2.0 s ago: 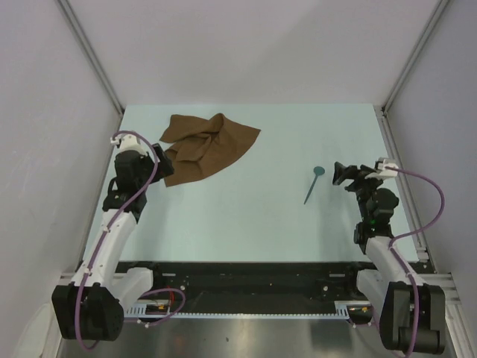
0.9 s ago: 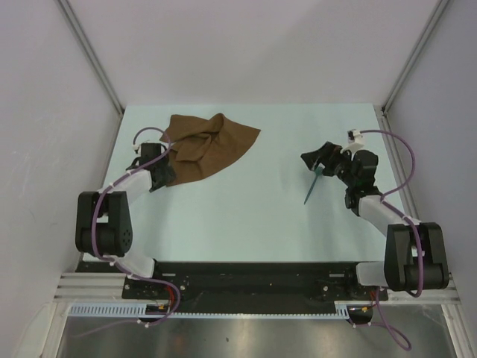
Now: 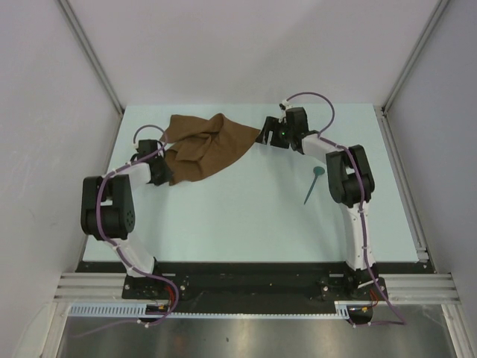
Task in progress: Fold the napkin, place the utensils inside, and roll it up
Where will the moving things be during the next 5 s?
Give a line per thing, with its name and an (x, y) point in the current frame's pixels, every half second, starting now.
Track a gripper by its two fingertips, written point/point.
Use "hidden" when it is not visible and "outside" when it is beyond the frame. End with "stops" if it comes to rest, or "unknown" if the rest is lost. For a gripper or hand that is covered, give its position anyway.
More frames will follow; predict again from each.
brown cloth napkin: (206, 147) (207, 148) (207, 149) (206, 150) (207, 152) (216, 164) (230, 173) (246, 178) (249, 181) stops
robot's left gripper: (170, 179)/(170, 179) (174, 188)/(174, 188) (175, 187)/(175, 187) (176, 187)/(176, 187) (174, 185)/(174, 185) (168, 184)/(168, 184) (156, 145)/(156, 145) (195, 189)/(202, 187) (211, 221)/(220, 217) (210, 224)/(219, 220) (221, 220)/(221, 220)
robot's right gripper: (257, 140)/(271, 143) (254, 130)/(267, 133) (251, 128)/(260, 130) (250, 128)/(255, 130) (253, 134)/(253, 134) (287, 164)/(287, 164) (307, 141)/(307, 141) (311, 143)/(311, 143) (307, 154)/(307, 154) stops

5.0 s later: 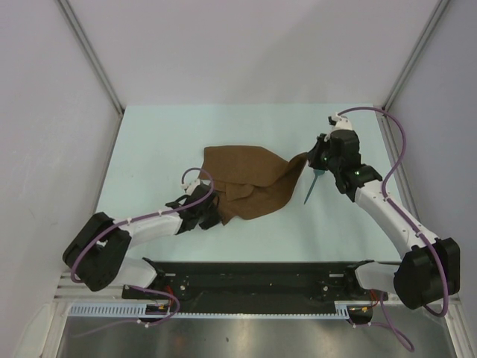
brown cloth napkin: (249, 181) (248, 181) (248, 181) (247, 181) (247, 181) (254, 173) (207, 174) (166, 194) (200, 203) (212, 200) (212, 200)
robot's left gripper: (221, 220)/(221, 220) (212, 199)/(212, 199) (209, 203)/(218, 201) (209, 223)/(222, 224) (215, 223)/(221, 223) (208, 195)/(208, 195) (110, 123)/(110, 123) (116, 127)/(116, 127) (204, 123)/(204, 123) (195, 165)/(195, 165) (189, 162)/(189, 162)
robot's right gripper: (308, 154)/(308, 154) (310, 150)/(310, 150) (304, 154)/(304, 154) (303, 160)/(303, 160) (304, 160)/(304, 160) (308, 156)/(308, 156) (338, 108)/(338, 108) (263, 158)/(273, 152) (247, 196)/(263, 180) (258, 222)/(273, 209) (270, 223)/(285, 217)

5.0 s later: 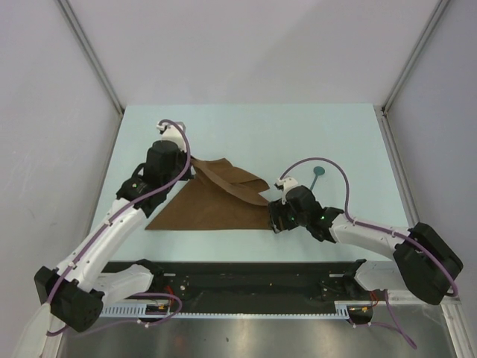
brown cloth napkin: (212, 200) (212, 200) (212, 199) (207, 190) (179, 173) (208, 176) (224, 183) (232, 186) stops
robot's left gripper: (189, 162)/(189, 162) (188, 161)/(188, 161) (185, 159)/(185, 159) (144, 118)/(144, 118) (62, 116)/(62, 116) (112, 112)/(112, 112) (168, 113)/(181, 109) (158, 108)/(182, 100) (161, 130)/(185, 125) (272, 191)/(287, 203) (299, 230)/(306, 238)
robot's right gripper: (269, 223)/(285, 216) (272, 226)/(282, 223) (273, 221)/(273, 221) (282, 174)/(282, 174) (285, 158)/(285, 158) (302, 113)/(302, 113) (282, 116)/(290, 113) (285, 123)/(302, 122) (297, 176)/(315, 178) (325, 170)/(342, 179) (348, 164)/(364, 176)

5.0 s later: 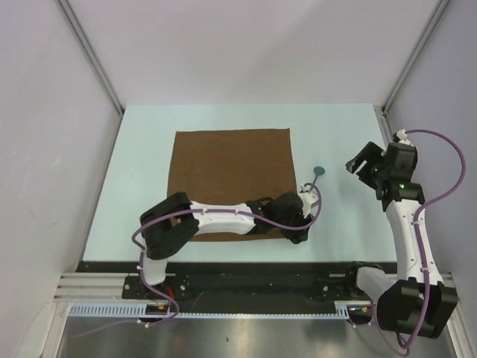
brown cloth napkin: (232, 186) (232, 186) (232, 186) (231, 186) (230, 184) (218, 173) (213, 170) stops
robot's left gripper: (298, 230)/(306, 237) (298, 229)/(305, 235) (299, 230)/(303, 234) (303, 235)/(303, 235) (275, 185)/(275, 185) (213, 135)/(213, 135) (195, 136)/(195, 136) (191, 131)/(191, 131) (189, 132)/(189, 132) (181, 124)/(198, 126) (174, 94)/(194, 93)
robot's right gripper: (348, 164)/(364, 175) (347, 165)/(363, 177) (349, 165)/(365, 176) (349, 165)/(366, 176) (351, 164)/(367, 175) (350, 164)/(367, 175) (346, 164)/(363, 175) (338, 165)/(355, 175) (333, 166)/(351, 175) (324, 169)/(341, 178) (316, 174)/(326, 179)

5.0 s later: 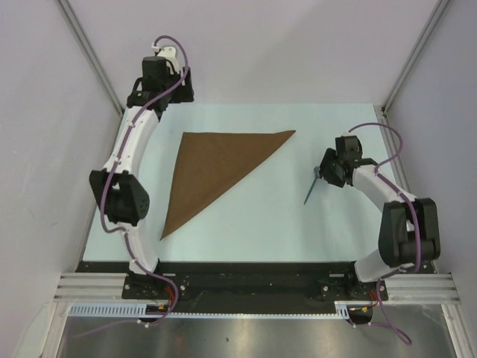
teal spoon: (314, 183) (314, 183) (312, 182) (300, 176) (287, 169) (274, 170) (267, 169) (264, 169) (257, 164) (229, 142) (222, 167)
robot's left gripper: (173, 93)/(193, 93) (201, 144)/(219, 145) (202, 150)/(220, 150) (204, 151)/(221, 152) (239, 167)/(252, 172) (260, 182)/(267, 184) (266, 182)/(269, 182) (270, 180)/(270, 180) (262, 179)/(262, 179) (228, 158)/(228, 158) (212, 181)/(212, 181)
robot's right gripper: (317, 175)/(328, 180) (312, 171)/(318, 173) (313, 173)/(318, 175) (318, 176)/(319, 177) (299, 170)/(299, 170) (272, 164)/(272, 164) (265, 159)/(265, 159) (263, 159)/(263, 159) (261, 162)/(264, 164) (281, 163)/(291, 165) (296, 166)/(306, 170)

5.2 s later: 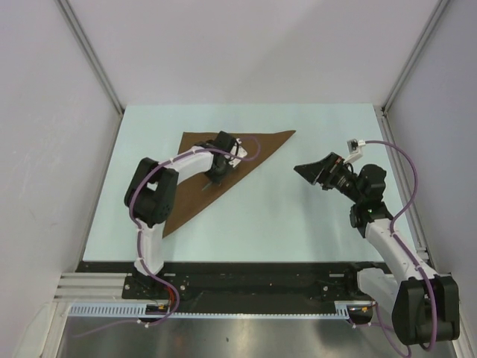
brown cloth napkin: (212, 169) (212, 169) (212, 169) (212, 169) (212, 169) (212, 169) (212, 169) (212, 169) (212, 169) (210, 170) (203, 174)
teal spoon: (220, 176) (221, 174) (224, 172) (227, 170) stops
robot's left gripper: (215, 182)/(215, 182) (215, 181)/(215, 181) (219, 178)/(219, 178) (219, 173)/(224, 178) (217, 160)/(232, 172) (212, 147)/(233, 157) (211, 146)/(233, 156) (212, 147)/(234, 156) (212, 146)/(234, 155) (196, 137)/(219, 143) (185, 134)/(208, 136)
robot's right gripper: (296, 167)/(306, 170) (295, 168)/(305, 172) (293, 170)/(303, 173) (293, 171)/(303, 175) (292, 153)/(305, 160) (286, 138)/(293, 143) (288, 133)/(294, 137) (291, 132)/(294, 135) (291, 134)/(291, 134) (255, 126)/(255, 126) (212, 155)/(212, 155)

